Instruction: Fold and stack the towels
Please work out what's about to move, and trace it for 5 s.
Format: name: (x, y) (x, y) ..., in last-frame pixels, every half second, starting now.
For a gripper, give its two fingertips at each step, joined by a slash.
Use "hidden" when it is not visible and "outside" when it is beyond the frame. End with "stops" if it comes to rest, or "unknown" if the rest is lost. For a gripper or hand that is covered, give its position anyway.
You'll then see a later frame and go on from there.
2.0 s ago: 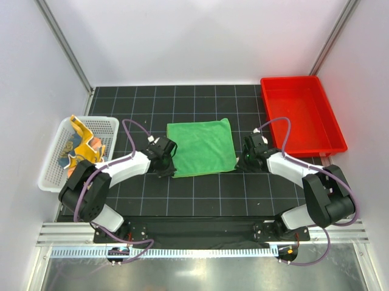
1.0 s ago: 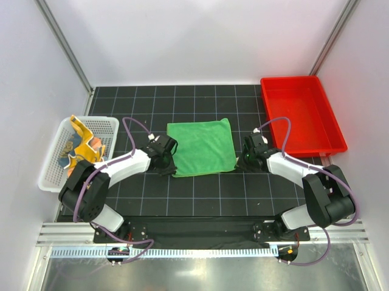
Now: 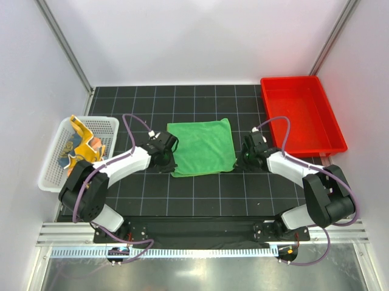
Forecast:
green towel: (202, 148) (201, 149) (200, 151) (199, 152) (199, 152) (199, 152) (199, 152) (199, 152) (203, 144) (210, 128) (212, 133)
robot's left gripper: (173, 170)/(173, 170) (166, 171)/(166, 171) (164, 178)/(164, 178) (166, 131)/(173, 130) (163, 129)/(170, 129) (167, 126)/(172, 126) (167, 128)/(172, 129) (169, 129)/(171, 129) (170, 128)/(170, 128) (171, 97)/(171, 97) (171, 110)/(171, 110)
robot's right gripper: (235, 166)/(235, 166) (233, 168)/(233, 168) (233, 173)/(233, 173) (225, 129)/(232, 130) (226, 126)/(231, 125) (223, 128)/(228, 126) (223, 127)/(227, 126) (223, 125)/(226, 124) (224, 122)/(224, 122) (245, 76)/(245, 76) (251, 104)/(251, 104)

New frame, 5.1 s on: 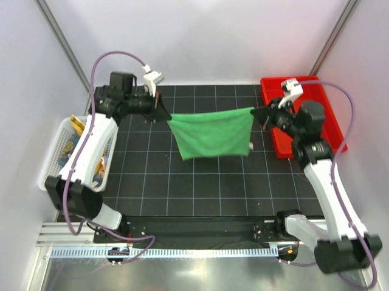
green towel: (213, 133) (215, 166) (218, 174) (213, 155) (208, 138) stops
robot's left gripper: (172, 117)/(172, 117) (170, 151)/(170, 151) (175, 158)/(175, 158) (178, 137)/(178, 137) (176, 112)/(179, 111) (166, 124)/(171, 123) (172, 153)/(177, 152) (173, 158)/(175, 157) (170, 157)/(176, 155) (173, 144)/(179, 142) (168, 110)/(174, 110)
robot's right gripper: (252, 110)/(252, 110) (257, 144)/(257, 144) (259, 153)/(259, 153) (245, 136)/(245, 136) (233, 107)/(234, 108) (239, 115)/(245, 117) (239, 154)/(245, 157) (240, 160)/(241, 160) (242, 163)/(242, 163) (238, 153)/(245, 155) (229, 116)/(236, 115)

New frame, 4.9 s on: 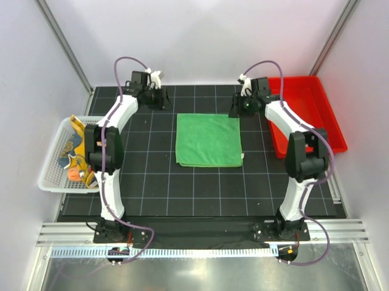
robot's left gripper: (167, 109)/(173, 108) (173, 112)/(178, 112) (176, 112)/(181, 112) (177, 112)/(183, 111) (180, 112)/(183, 111) (180, 112)/(183, 112) (179, 113)/(182, 113) (181, 113)/(181, 113) (181, 109)/(181, 109) (181, 106)/(181, 106) (179, 112)/(179, 112)
robot's right gripper: (229, 117)/(236, 116) (234, 111)/(240, 110) (235, 116)/(240, 115) (238, 117)/(238, 117) (237, 117)/(239, 116) (236, 116)/(238, 116) (236, 116)/(238, 116) (237, 115)/(237, 115) (238, 113)/(238, 113) (240, 109)/(240, 109) (241, 118)/(241, 118)

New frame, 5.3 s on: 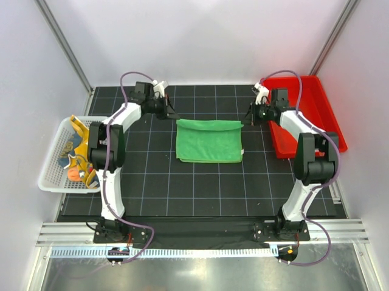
green towel: (209, 141) (209, 144) (210, 147) stops
robot's left gripper: (180, 118)/(180, 118) (180, 133)/(180, 133) (177, 140)/(177, 140) (176, 147)/(176, 147) (176, 154)/(178, 154) (175, 151)/(178, 151) (179, 159)/(181, 157) (177, 137)/(181, 135) (180, 146)/(183, 144) (177, 152)/(181, 150) (174, 145)/(179, 143)
robot's right gripper: (242, 122)/(242, 122) (245, 134)/(245, 134) (244, 143)/(244, 143) (243, 150)/(243, 150) (244, 157)/(247, 158) (236, 147)/(240, 148) (234, 146)/(240, 147) (236, 144)/(247, 145) (233, 149)/(244, 151) (234, 150)/(240, 151) (238, 150)/(238, 150)

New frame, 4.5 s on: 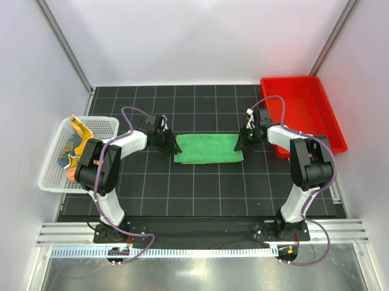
green towel: (209, 149) (210, 149) (230, 140) (253, 132) (273, 126) (284, 123) (293, 123) (301, 125) stops
robot's left gripper: (177, 153)/(181, 151) (172, 140)/(177, 138) (165, 134)/(172, 133) (167, 135)/(173, 133) (169, 136)/(175, 134) (172, 136)/(178, 134) (173, 135)/(179, 134) stops
robot's right gripper: (235, 150)/(239, 151) (239, 149)/(239, 149) (256, 129)/(256, 129) (279, 119)/(279, 119) (302, 116)/(302, 116) (313, 117)/(314, 117) (326, 117)/(327, 117) (322, 118)/(331, 119) (307, 110)/(312, 111) (284, 120)/(287, 121) (276, 124)/(278, 126)

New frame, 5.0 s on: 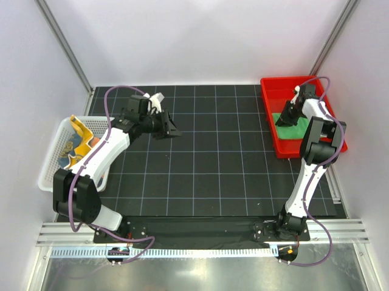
yellow and blue towel: (82, 153) (82, 153) (82, 153) (83, 152) (89, 140) (125, 122) (203, 139) (201, 163) stops
robot's left gripper: (176, 135)/(181, 134) (175, 136)/(181, 134) (126, 110)/(138, 103) (76, 157)/(83, 146) (84, 130)/(85, 129) (125, 88)/(125, 88) (181, 145)/(183, 144) (176, 130)/(185, 128) (191, 127)/(200, 127) (203, 130)/(210, 130) (209, 127)/(213, 128)
robot's right gripper: (276, 124)/(278, 126) (272, 122)/(277, 124) (263, 89)/(282, 97) (236, 105)/(254, 110) (233, 106)/(251, 109) (230, 107)/(248, 109) (230, 127)/(248, 131) (231, 142)/(243, 146) (232, 154)/(242, 158) (227, 162)/(233, 164) (224, 150)/(224, 150)

